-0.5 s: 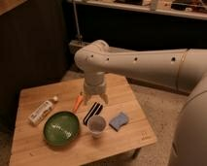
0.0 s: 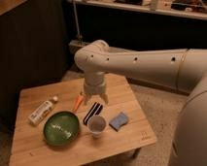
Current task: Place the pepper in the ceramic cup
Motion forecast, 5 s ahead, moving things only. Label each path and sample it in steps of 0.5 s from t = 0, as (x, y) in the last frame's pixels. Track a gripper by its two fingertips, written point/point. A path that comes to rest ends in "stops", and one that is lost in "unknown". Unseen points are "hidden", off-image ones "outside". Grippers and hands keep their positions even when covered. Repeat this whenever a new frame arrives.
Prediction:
robot's right gripper: (85, 102)/(106, 100) (85, 102)/(106, 100) (85, 102)/(106, 100) (85, 102)/(106, 100) (81, 92)/(101, 91) (76, 80)/(95, 85) (80, 81)/(97, 86) (79, 82)/(95, 86) (74, 87)/(90, 90) (69, 91)/(86, 93) (71, 93)/(87, 94)

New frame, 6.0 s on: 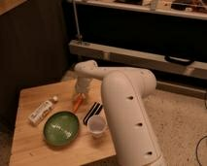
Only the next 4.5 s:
orange pepper: (78, 102) (78, 102) (78, 103) (78, 102) (80, 96) (85, 94) (92, 98) (94, 113) (96, 115) (95, 115)
robot's right gripper: (71, 98)/(87, 99) (71, 99)/(85, 100) (75, 100)/(80, 100) (76, 99)/(80, 99) (78, 90)/(82, 90) (84, 84)/(88, 84) (89, 91)/(94, 90) (90, 106)/(93, 105) (93, 107)/(97, 105) (87, 108)/(98, 103)

